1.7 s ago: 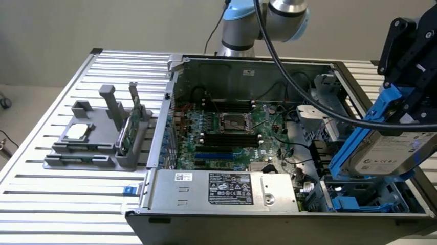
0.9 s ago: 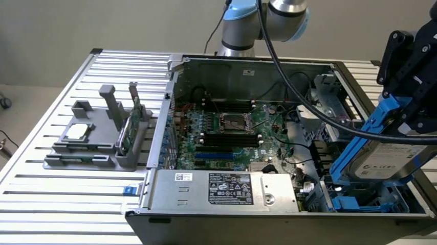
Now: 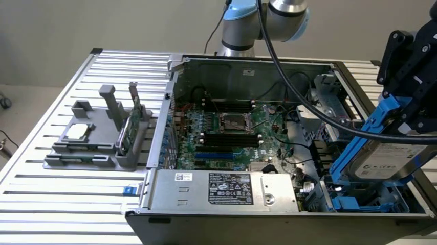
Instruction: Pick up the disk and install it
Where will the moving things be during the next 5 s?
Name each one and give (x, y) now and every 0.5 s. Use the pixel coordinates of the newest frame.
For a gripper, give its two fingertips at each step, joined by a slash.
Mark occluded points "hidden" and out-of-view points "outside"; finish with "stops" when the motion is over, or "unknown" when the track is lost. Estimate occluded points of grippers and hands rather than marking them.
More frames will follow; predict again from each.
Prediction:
hard disk in blue caddy: (389, 145) (389, 145) (389, 145) (389, 145) (386, 148) (384, 152) (383, 154) (382, 156) (381, 157) stops
black two-finger gripper: (386, 122)/(393, 135) (386, 122)/(393, 135) (386, 122)/(393, 135) (386, 122)/(393, 135) (382, 127)/(390, 140) (379, 132)/(386, 145) (378, 135)/(385, 148) (378, 137)/(384, 150) (377, 138)/(384, 151) stops

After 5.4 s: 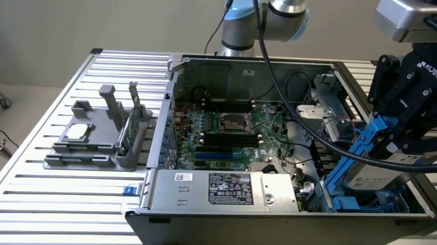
hard disk in blue caddy: (380, 160) (379, 160) (378, 161) (378, 161) (377, 162) (375, 164) (373, 167) (371, 169) (368, 172) (366, 175) (363, 178)
black two-finger gripper: (375, 142)/(382, 154) (374, 142)/(381, 155) (373, 143)/(380, 156) (372, 143)/(379, 156) (371, 144)/(378, 157) (369, 147)/(375, 160) (366, 150)/(372, 163) (363, 153)/(369, 166) (359, 157)/(366, 169) (355, 160)/(361, 172) (351, 164)/(357, 176)

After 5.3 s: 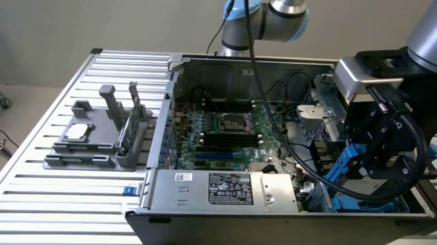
hard disk in blue caddy: (361, 180) (357, 184) (355, 186) (354, 188) (353, 190) (352, 192) (351, 194) (349, 198) stops
black two-finger gripper: (349, 166)/(355, 178) (344, 170)/(350, 182) (342, 172)/(348, 184) (341, 174)/(347, 186) (339, 176)/(345, 188) (338, 177)/(344, 190) (336, 177)/(343, 191) (334, 174)/(343, 193) (334, 172)/(344, 193) (336, 170)/(346, 191) (339, 172)/(348, 186)

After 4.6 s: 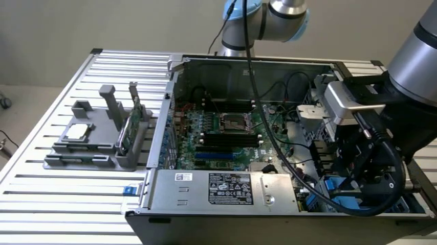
black two-finger gripper: (336, 169)/(347, 191) (339, 172)/(348, 185) (343, 175)/(349, 183) (346, 176)/(352, 184) (350, 177)/(355, 184) (353, 178)/(358, 185) (353, 180)/(359, 187) (353, 181)/(359, 187) (354, 178)/(361, 185) (356, 175)/(364, 183) (359, 172)/(367, 181)

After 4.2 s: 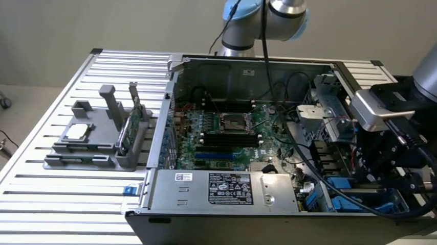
black two-finger gripper: (355, 178)/(362, 184) (357, 174)/(365, 182) (360, 170)/(368, 180) (362, 167)/(372, 177) (362, 163)/(374, 178) (361, 160)/(375, 178) (361, 160)/(375, 178) (361, 160)/(374, 178) (362, 160)/(373, 179) stops

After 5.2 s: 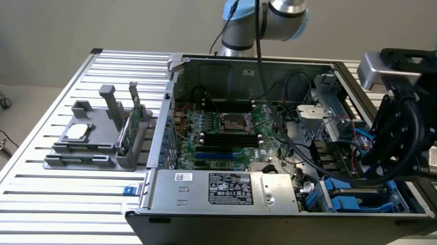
black two-finger gripper: (364, 161)/(370, 179) (365, 161)/(369, 178) (366, 161)/(367, 178) (367, 162)/(366, 177) (368, 162)/(364, 177) (369, 162)/(363, 176) (370, 162)/(363, 175) (371, 163)/(362, 174) (372, 163)/(361, 173) stops

